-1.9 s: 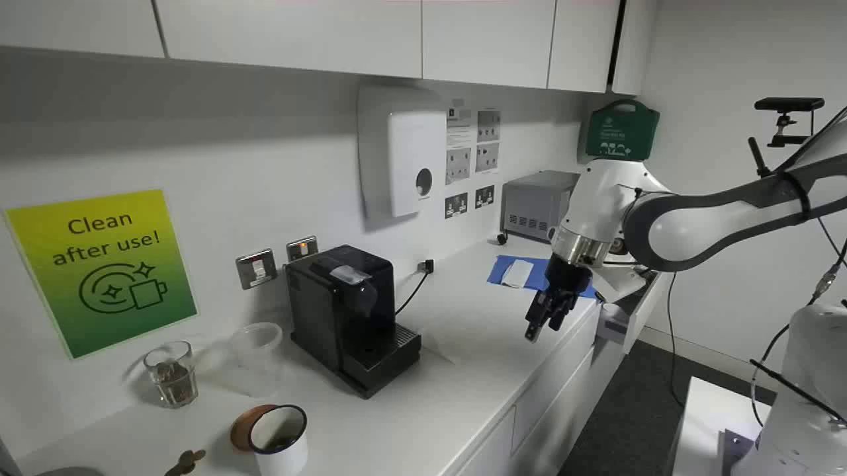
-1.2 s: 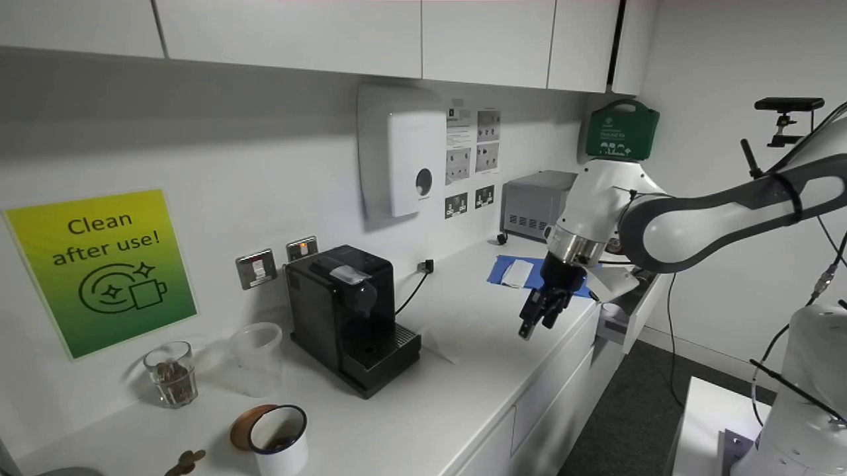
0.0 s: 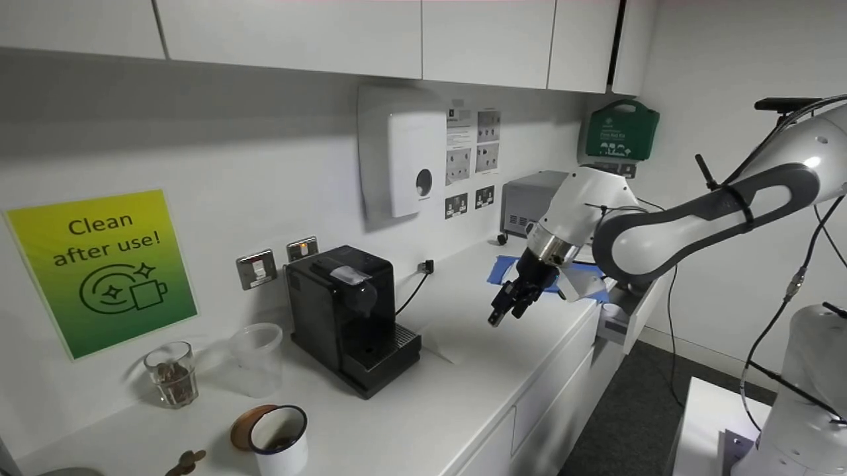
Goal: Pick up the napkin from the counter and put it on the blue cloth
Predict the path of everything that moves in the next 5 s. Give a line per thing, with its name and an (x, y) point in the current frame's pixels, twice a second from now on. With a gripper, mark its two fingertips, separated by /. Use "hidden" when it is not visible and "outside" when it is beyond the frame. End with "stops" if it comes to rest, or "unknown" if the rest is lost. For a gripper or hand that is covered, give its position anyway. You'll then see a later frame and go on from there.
gripper: (513, 315)/(491, 323) (502, 312)/(481, 322) (484, 308)/(462, 319) (474, 309)/(451, 319) (463, 311)/(439, 321) (460, 316)/(436, 327) (445, 334)/(419, 347) (449, 332)/(423, 345) (464, 332)/(439, 346) (477, 332)/(457, 349) (478, 329)/(461, 346)

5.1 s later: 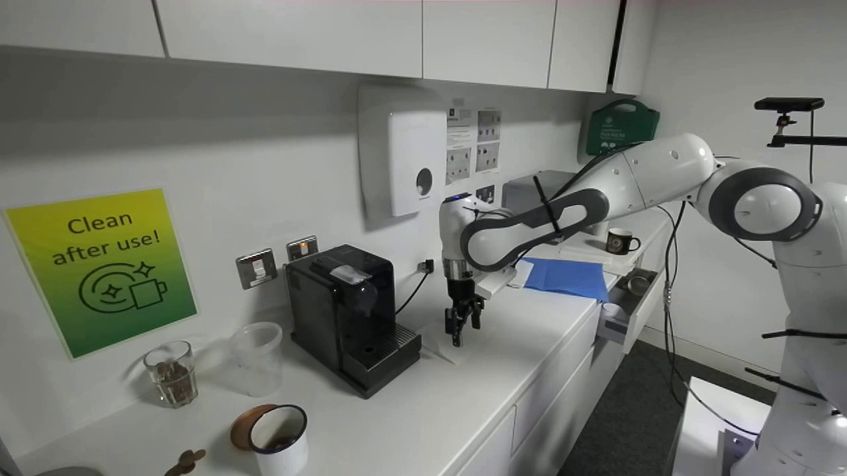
white paper napkin: (446, 341) (446, 341) (446, 341) (446, 341) (446, 341) (446, 341) (448, 342) (453, 335) (468, 314) (496, 296) (518, 285)
gripper: (476, 329)/(459, 346) (459, 330)/(440, 346) (456, 333)/(437, 350) (460, 334)/(441, 350) (461, 338)/(441, 354) (463, 345)/(444, 359) (458, 351)/(451, 356) (454, 350)/(454, 350) (468, 315)/(468, 315) (501, 298)/(501, 298) (530, 293)/(530, 293)

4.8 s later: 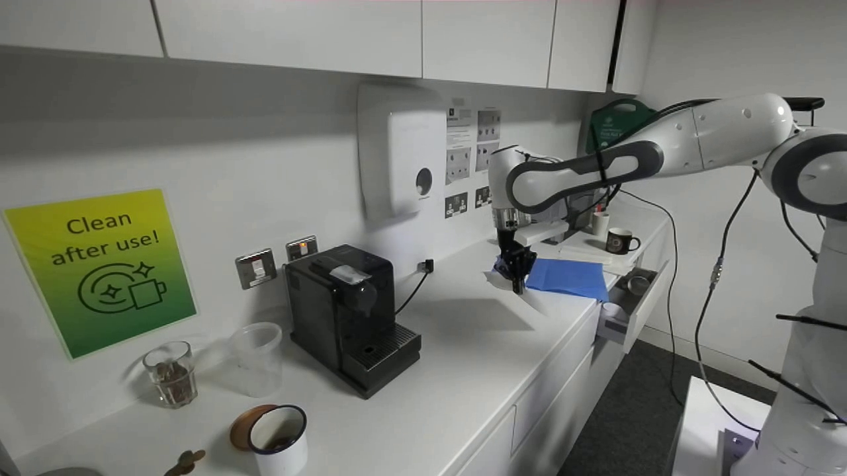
white paper napkin: (513, 286) (525, 284) (537, 283) (549, 279) (551, 270) (551, 265) (545, 260) (542, 258) (540, 256) stops
gripper: (519, 293)/(518, 294) (531, 294)/(531, 294) (532, 294)/(532, 294) (553, 283)/(553, 283) (561, 270)/(561, 270) (564, 265)/(564, 265) (558, 260)/(558, 260) (555, 258)/(555, 258) (555, 258)/(555, 258) (554, 256)/(554, 256) (552, 248)/(552, 248)

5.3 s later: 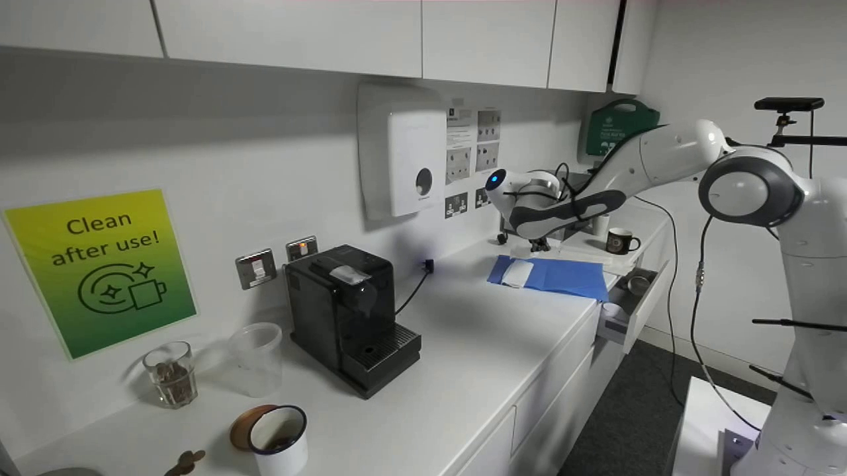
white paper napkin: (533, 250) (528, 255) (527, 258) (527, 257) (526, 258) (524, 261) stops
gripper: (547, 248)/(547, 249) (541, 253)/(541, 253) (542, 255)/(542, 255) (541, 252)/(541, 253) (541, 254)/(541, 254) (536, 258)/(536, 259) stops

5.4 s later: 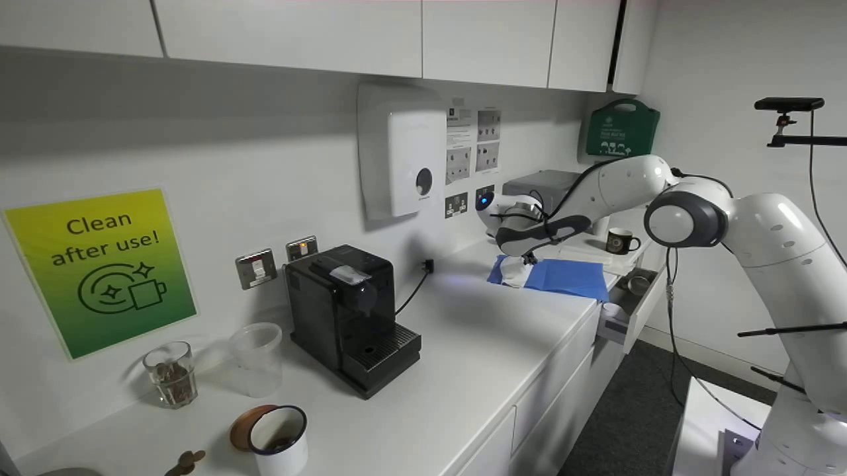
gripper: (535, 261)/(535, 262) (534, 263)/(535, 264) (533, 258)/(537, 270) (531, 255)/(537, 274) (534, 267)/(536, 284) (540, 272)/(538, 288) (544, 272)/(540, 288) (546, 269)/(537, 282) (550, 271)/(535, 282) (557, 275)/(538, 283) (561, 277)/(540, 283)

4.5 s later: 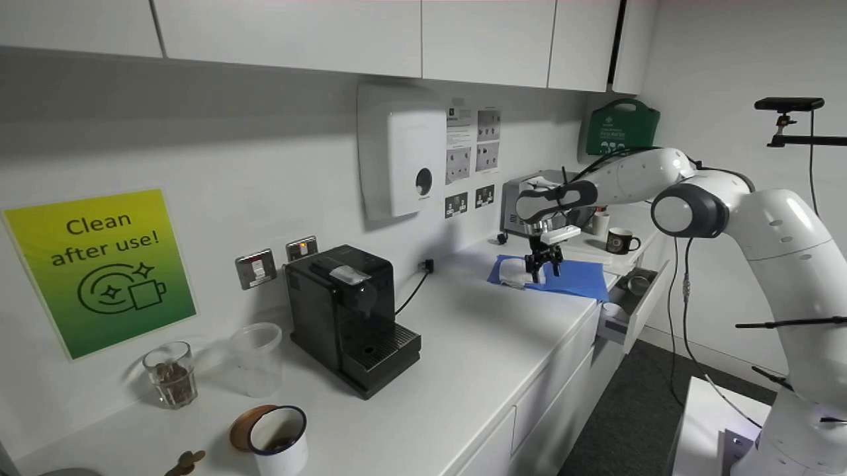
gripper: (557, 276)/(539, 284) (561, 277)/(540, 283) (554, 274)/(530, 276) (557, 276)/(532, 275) (556, 276)/(531, 276) (556, 277)/(531, 277) (557, 277)/(531, 274) (551, 277)/(528, 269) stops

